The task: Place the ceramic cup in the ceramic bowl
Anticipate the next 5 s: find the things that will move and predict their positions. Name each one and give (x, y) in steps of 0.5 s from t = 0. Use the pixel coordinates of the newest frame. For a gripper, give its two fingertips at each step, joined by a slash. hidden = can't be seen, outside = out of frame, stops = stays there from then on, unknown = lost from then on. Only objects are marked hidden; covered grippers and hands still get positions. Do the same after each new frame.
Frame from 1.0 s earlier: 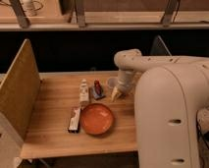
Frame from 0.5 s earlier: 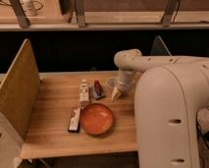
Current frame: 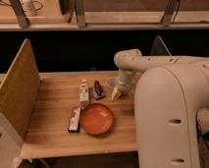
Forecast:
robot's right gripper: (114, 102)/(131, 99) (114, 101)/(131, 99) (114, 101)/(131, 99) (113, 91)/(130, 87) (116, 84)/(133, 80) (114, 87)/(130, 83) (114, 84)/(129, 79) (117, 85)/(133, 80) (113, 86)/(128, 81) (113, 83)/(127, 79) (112, 89)/(124, 85)

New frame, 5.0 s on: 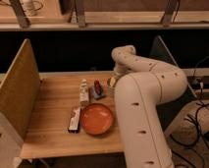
translucent white cup: (114, 87) (110, 88) (115, 86) (111, 84) (105, 87) (101, 90) (98, 95) (97, 102) (98, 105) (99, 108) (99, 112)
robot's right gripper: (112, 89)/(124, 85) (114, 90)/(117, 89) (119, 85)/(120, 85) (116, 83)/(117, 83) (106, 88)/(107, 88) (105, 90)/(106, 89) (100, 96)/(101, 95) (101, 103)/(102, 102) (102, 105)/(103, 104) (104, 107)/(105, 107) (103, 112)/(104, 111)

